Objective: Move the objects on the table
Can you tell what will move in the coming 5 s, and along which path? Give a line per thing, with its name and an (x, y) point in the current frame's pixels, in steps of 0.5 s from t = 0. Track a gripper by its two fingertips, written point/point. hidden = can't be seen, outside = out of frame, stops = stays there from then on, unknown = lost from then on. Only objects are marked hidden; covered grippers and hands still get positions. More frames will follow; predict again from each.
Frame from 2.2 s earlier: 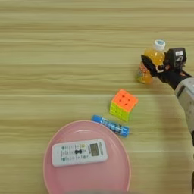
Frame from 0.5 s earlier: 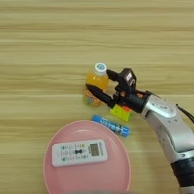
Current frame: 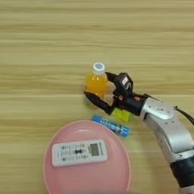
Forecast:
blue glue stick: (111, 126) (111, 126) (111, 126) (111, 126) (111, 126) (111, 126) (111, 126) (111, 126) (111, 126) (111, 126) (110, 121)
black robot gripper: (84, 92)/(101, 72) (90, 79)/(109, 61) (101, 65)/(120, 44) (115, 79)/(129, 53) (131, 115)/(136, 84) (142, 145)/(141, 110) (137, 150)/(136, 115) (131, 154)/(130, 120) (126, 152)/(126, 123) (123, 145)/(122, 124) (119, 135)/(120, 119)

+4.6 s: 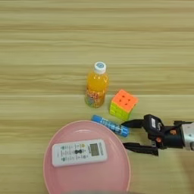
blue glue stick: (111, 126) (109, 119) (107, 116) (100, 135) (96, 162) (96, 173) (94, 174) (93, 172) stops
black robot gripper: (122, 144)/(121, 124) (118, 133)/(119, 118) (114, 126)/(117, 115) (111, 144)/(110, 130) (110, 168)/(106, 152) (110, 176)/(105, 161) (109, 179)/(102, 163) (109, 160)/(101, 131) (119, 126)/(117, 92) (121, 116)/(124, 86) (120, 114)/(127, 87)

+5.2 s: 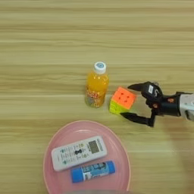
Rubik's cube: (123, 102) (123, 102) (122, 99) (122, 92) (125, 90) (128, 97) (131, 106) (134, 116) (134, 120) stops
black robot gripper: (120, 114)/(127, 88) (121, 111)/(127, 89) (120, 108)/(125, 89) (121, 102)/(127, 82) (124, 101)/(129, 79) (128, 108)/(133, 85) (132, 118)/(135, 95) (135, 129)/(138, 104) (136, 132)/(137, 107) (136, 136)/(136, 106) (133, 133)/(134, 101)

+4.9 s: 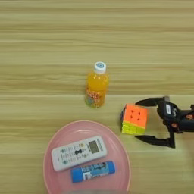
orange juice bottle: (97, 86) (97, 86) (97, 86) (97, 86) (97, 84) (98, 80) (100, 75) (109, 74) (129, 77) (149, 80) (146, 83)
black robot gripper: (135, 136)/(135, 104) (126, 122)/(129, 90) (111, 111)/(119, 82) (100, 100)/(112, 76) (93, 97)/(108, 75) (92, 90)/(107, 71) (90, 83)/(107, 67) (97, 80)/(115, 66) (118, 82)/(135, 70) (138, 85)/(156, 73) (134, 90)/(152, 78)

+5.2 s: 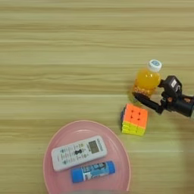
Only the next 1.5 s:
black robot gripper: (132, 93)/(150, 80) (133, 89)/(154, 69) (141, 72)/(159, 49) (176, 27)/(188, 17)

